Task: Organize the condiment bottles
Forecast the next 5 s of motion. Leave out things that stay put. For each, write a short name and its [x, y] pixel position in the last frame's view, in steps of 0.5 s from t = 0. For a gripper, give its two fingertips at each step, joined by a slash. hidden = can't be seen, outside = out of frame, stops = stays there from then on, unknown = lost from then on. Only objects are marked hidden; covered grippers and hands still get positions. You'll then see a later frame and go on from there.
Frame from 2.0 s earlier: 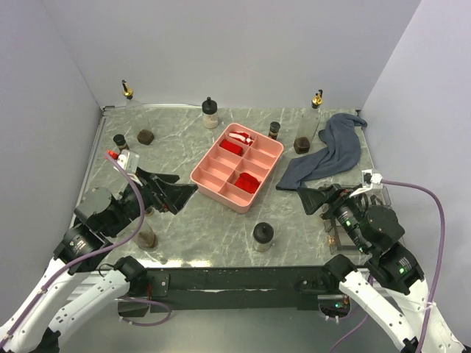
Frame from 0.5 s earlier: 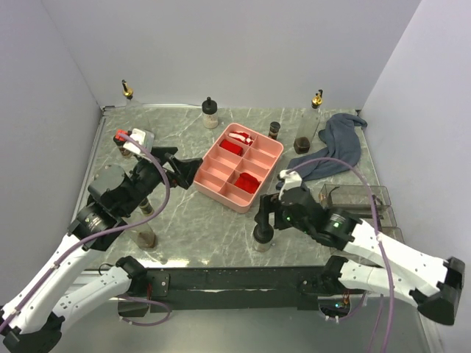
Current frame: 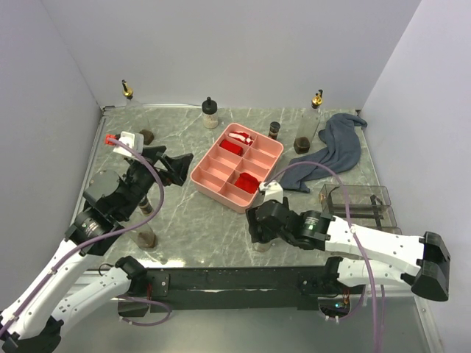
wide shaker jar with black lid: [263, 237] [263, 237] [268, 224] hidden hidden hidden hidden hidden hidden hidden hidden
robot's right gripper: [250, 230]/[272, 222] [255, 231]/[272, 227] [263, 215]/[282, 217] [319, 170]/[332, 185] [378, 183]/[382, 203] [402, 215]/[401, 234] [404, 220]/[402, 239] [402, 225]/[400, 243] [400, 226]/[398, 243] [404, 220]/[401, 245] [397, 194]/[403, 220]

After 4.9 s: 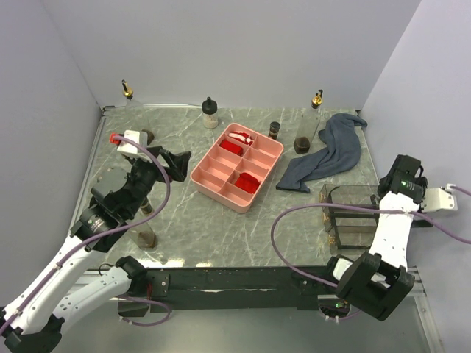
glass oil bottle with gold spout: [137, 227] [137, 227] [137, 227] [137, 227] [137, 227] [137, 227] [138, 227] [153, 226] [174, 222] [194, 219] [203, 220]
robot's left gripper: [161, 147]/[188, 151] [156, 146]/[184, 151] [143, 146]/[171, 146] [114, 173]/[142, 164] [98, 195]/[123, 179] [108, 207]/[129, 187] [123, 207]/[136, 195] [134, 202]/[143, 196] [162, 195]/[171, 191] [190, 191]/[199, 188] [191, 191]/[200, 189]
robot's right gripper: [402, 200]/[405, 226] [357, 163]/[375, 184] [284, 161]/[304, 160] [220, 196]/[235, 180] [194, 185]/[211, 168] [206, 180]/[227, 166] [211, 180]/[233, 167] [216, 179]/[238, 167] [223, 202]/[242, 188] [207, 224]/[222, 203] [188, 224]/[204, 202]

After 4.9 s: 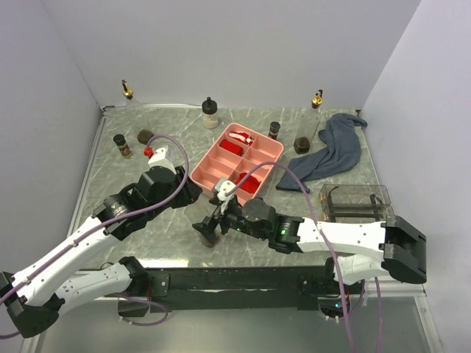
glass oil bottle with gold spout: [203, 220] [204, 220] [204, 219] [224, 208] [268, 179] [321, 154] [379, 164] [399, 182] [404, 195] [405, 201] [401, 203]
robot's left gripper: [191, 191]/[200, 189] [191, 193]/[200, 190] [183, 191]/[206, 185] [162, 156]/[187, 150] [140, 173]/[166, 171] [151, 181]/[178, 182] stops
robot's right gripper: [193, 225]/[208, 202] [187, 218]/[200, 203] [190, 217]/[202, 204] [208, 215]/[221, 203] [244, 181]/[261, 176] [325, 141]/[341, 151] [394, 149]/[403, 165] [404, 165]/[410, 181] [412, 181]/[414, 198] [414, 188]/[415, 205] [410, 192]/[411, 209]

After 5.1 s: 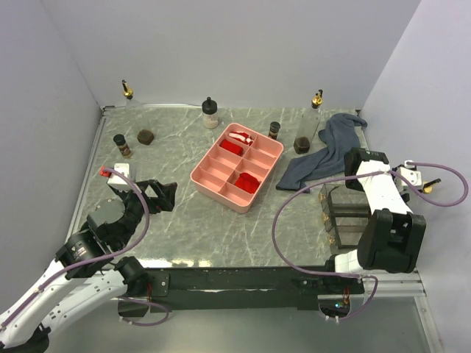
robot's left gripper: [148, 181]/[175, 183] [148, 181]/[175, 183] [148, 181]/[175, 183] [146, 181]/[173, 183] [144, 182]/[171, 183] [145, 182]/[171, 183] [144, 185]/[171, 181] [144, 186]/[169, 179] [145, 186]/[170, 179] [140, 188]/[165, 178] [140, 200]/[161, 186]
robot's right gripper: [409, 192]/[411, 208] [404, 192]/[405, 208] [404, 191]/[406, 207] [400, 182]/[404, 206] [405, 181]/[410, 206] [366, 170]/[381, 193] [279, 159]/[305, 166] [261, 123]/[286, 141] [279, 102]/[300, 128] [240, 136]/[269, 134] [238, 190]/[260, 182]

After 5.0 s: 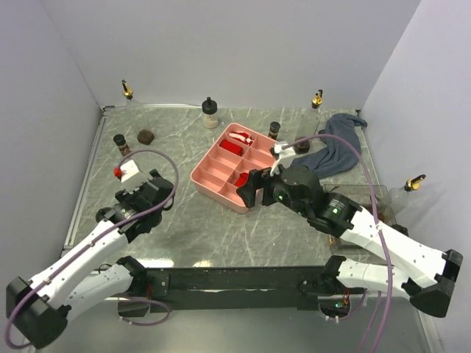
robot's left gripper: [140, 200]/[161, 186] [134, 201]/[152, 186] [136, 202]/[152, 188] [137, 197]/[145, 190] [173, 194]/[183, 190] [226, 214]/[237, 217] [235, 217]/[251, 222] [218, 204]/[244, 208] [175, 191]/[200, 192] [163, 195]/[189, 197] [160, 198]/[186, 199]
robot's right gripper: [238, 190]/[260, 182] [242, 193]/[263, 185] [245, 194]/[266, 187] [245, 194]/[266, 187] [266, 194]/[289, 194] [280, 202]/[303, 201] [279, 203]/[301, 203] [266, 210]/[282, 208] [239, 221]/[255, 217] [230, 226]/[243, 221] [244, 206]/[256, 204]

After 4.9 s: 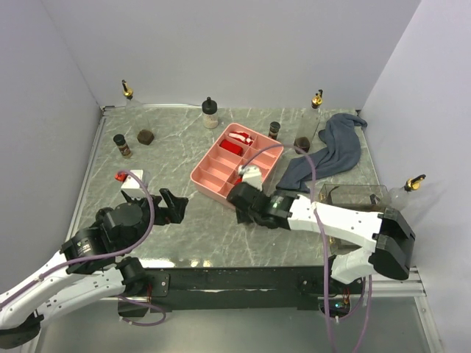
robot's right gripper: [241, 213]/[252, 210] [311, 158]/[321, 166] [357, 164]/[361, 175] [367, 169]/[370, 180] [375, 177]/[377, 188] [375, 180]/[378, 191] [375, 183]/[377, 193] [376, 182]/[378, 192] [374, 183]/[377, 193] [374, 177]/[378, 194] [378, 167]/[383, 184]

